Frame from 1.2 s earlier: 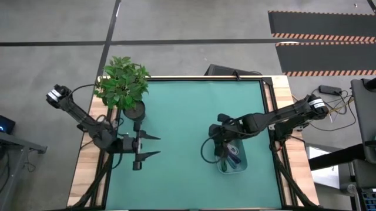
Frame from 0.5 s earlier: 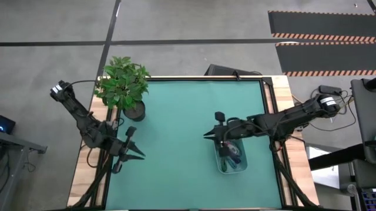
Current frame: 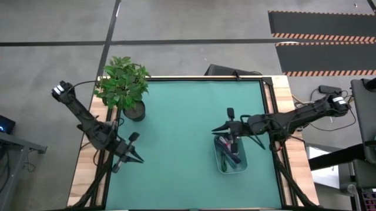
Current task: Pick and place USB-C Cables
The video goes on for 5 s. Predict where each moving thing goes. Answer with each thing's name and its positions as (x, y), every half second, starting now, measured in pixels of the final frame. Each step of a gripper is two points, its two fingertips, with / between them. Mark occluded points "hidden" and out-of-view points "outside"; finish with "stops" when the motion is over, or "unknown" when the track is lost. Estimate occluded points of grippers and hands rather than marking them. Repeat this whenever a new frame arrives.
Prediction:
robot's left gripper: (143, 162)/(143, 163) (144, 152)/(144, 152) (145, 141)/(145, 142) (148, 133)/(148, 133) stops
robot's right gripper: (212, 132)/(212, 131) (213, 132)/(213, 131) (213, 132)/(213, 131) (213, 132)/(213, 131) (213, 132)/(213, 131) (213, 131)/(213, 130) (222, 129)/(222, 128) (232, 122)/(232, 121) (245, 116)/(245, 116) (244, 126)/(244, 125) (242, 127)/(242, 126)

